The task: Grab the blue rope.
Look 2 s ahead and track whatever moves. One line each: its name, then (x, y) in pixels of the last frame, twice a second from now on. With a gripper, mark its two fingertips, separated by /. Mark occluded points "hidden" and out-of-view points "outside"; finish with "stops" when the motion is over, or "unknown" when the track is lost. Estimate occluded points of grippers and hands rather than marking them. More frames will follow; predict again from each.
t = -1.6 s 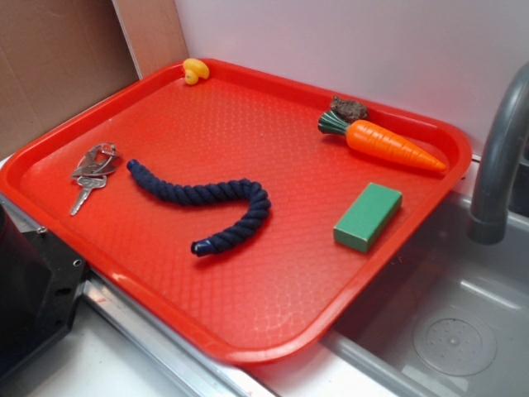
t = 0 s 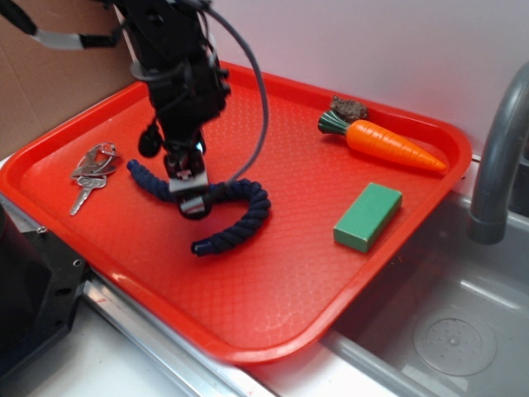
dark blue twisted rope: (212, 203) (212, 198) (200, 184) (159, 137) (106, 63)
robot's right gripper: (200, 156)/(208, 198) (218, 174)/(225, 212) (215, 181)/(219, 201) (149, 131)/(159, 144) (77, 9)/(101, 14)

